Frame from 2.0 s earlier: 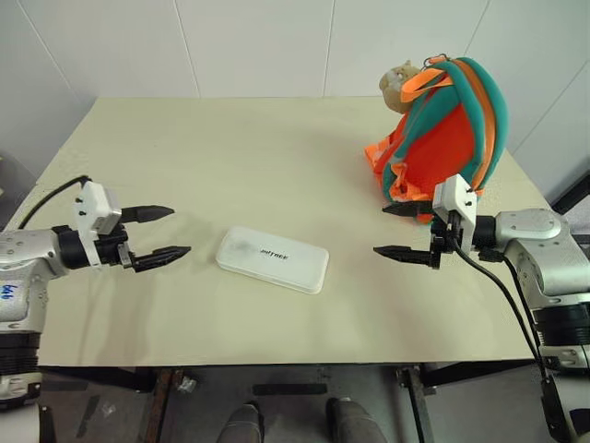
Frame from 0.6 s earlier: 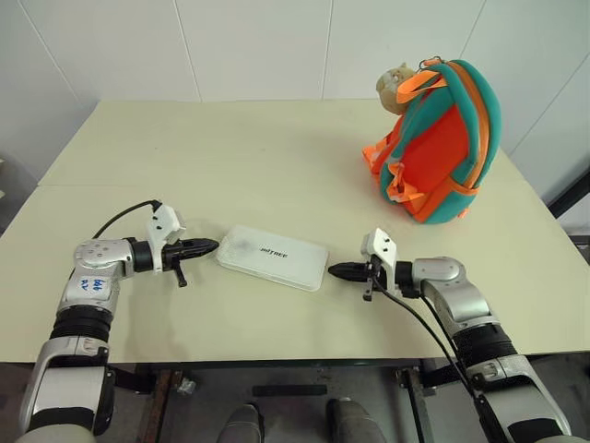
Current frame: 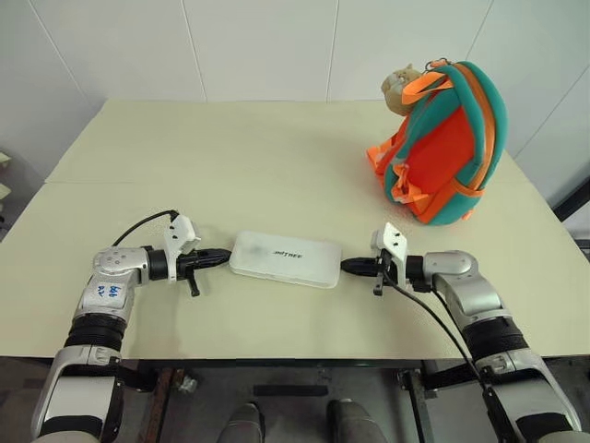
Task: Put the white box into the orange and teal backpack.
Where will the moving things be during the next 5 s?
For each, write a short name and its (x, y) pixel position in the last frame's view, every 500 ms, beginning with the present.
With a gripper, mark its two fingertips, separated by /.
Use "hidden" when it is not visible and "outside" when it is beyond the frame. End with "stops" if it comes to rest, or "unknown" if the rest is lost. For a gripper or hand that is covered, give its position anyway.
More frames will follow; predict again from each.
white box: (286, 259) (299, 258) (300, 261) (301, 263) (303, 264) (296, 264) (277, 251) (250, 229) (235, 221) (243, 225) (247, 225)
orange and teal backpack: (440, 144) (440, 144) (440, 144) (440, 144) (440, 144) (440, 144) (440, 144) (440, 144) (439, 143) (433, 138) (423, 132)
beige plush keychain: (400, 90) (400, 90) (400, 90) (400, 90) (400, 90) (400, 90) (400, 90) (400, 90) (399, 89) (392, 86) (382, 83)
left gripper: (230, 252)/(230, 256) (243, 261)/(243, 265) (227, 255)/(236, 277) (222, 258)/(234, 273) (242, 268)/(252, 267) (257, 267)/(269, 264) (246, 257)/(256, 253) (221, 240)/(228, 235) (207, 235)/(214, 231) (215, 240)/(222, 236) (219, 241)/(226, 237)
right gripper: (340, 263)/(340, 267) (352, 252)/(352, 256) (371, 239)/(363, 262) (374, 246)/(370, 277) (361, 256)/(359, 290) (350, 260)/(348, 296) (358, 240)/(350, 272) (375, 201)/(356, 226) (396, 156)/(366, 175) (404, 133)/(370, 144) (382, 126)/(371, 130)

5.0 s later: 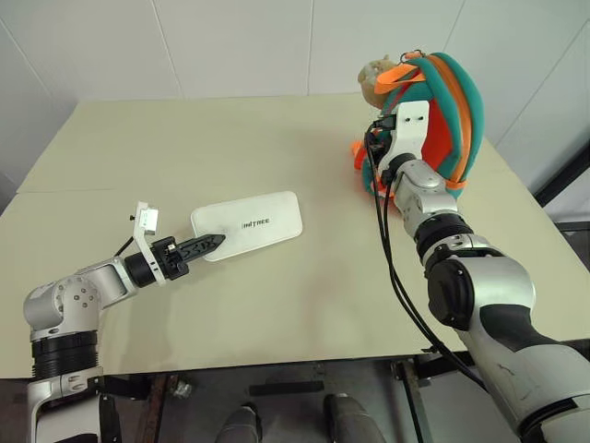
white box: (247, 225) (236, 213) (174, 210) (166, 200) (171, 196) (197, 203) hidden hidden hidden hidden hidden
orange and teal backpack: (423, 132) (386, 128) (348, 158) (338, 195) (338, 204) (347, 212) (349, 215) (349, 217) (342, 223) (333, 226) (332, 223)
beige plush keychain: (382, 83) (339, 95) (289, 148) (275, 185) (277, 194) (285, 206) (284, 212) (280, 216) (274, 230) (265, 234) (267, 230)
left gripper: (219, 241)/(226, 237) (211, 231)/(217, 226) (150, 230)/(153, 225) (137, 221)/(144, 221) (132, 217)/(144, 221) (150, 209)/(164, 223) (194, 199)/(204, 214) (260, 196)/(264, 208) (295, 187)/(293, 206) (259, 198)/(256, 246) (261, 197)/(266, 258)
right gripper: (382, 126)/(371, 130) (324, 132)/(316, 128) (338, 184)/(332, 180) (341, 228)/(334, 228) (343, 241)/(336, 242) (352, 253)/(345, 255) (351, 259)/(344, 261) (346, 264)/(339, 266) (341, 271)/(335, 273) (341, 270)/(334, 272) (340, 266)/(334, 268)

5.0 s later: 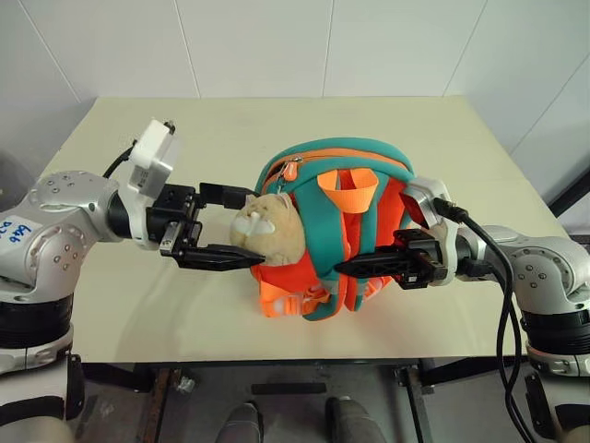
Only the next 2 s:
orange and teal backpack: (332, 223) (329, 222) (321, 221) (320, 221) (328, 225)
beige plush keychain: (267, 230) (271, 227) (196, 210) (222, 261) (231, 280)
left gripper: (261, 197)/(266, 258) (261, 212)/(267, 239) (183, 197)/(192, 220) (209, 245)/(218, 267) (216, 262)/(222, 300)
right gripper: (340, 266)/(334, 268) (336, 263)/(328, 265) (336, 265)/(329, 267) (331, 264)/(324, 266) (346, 241)/(335, 271)

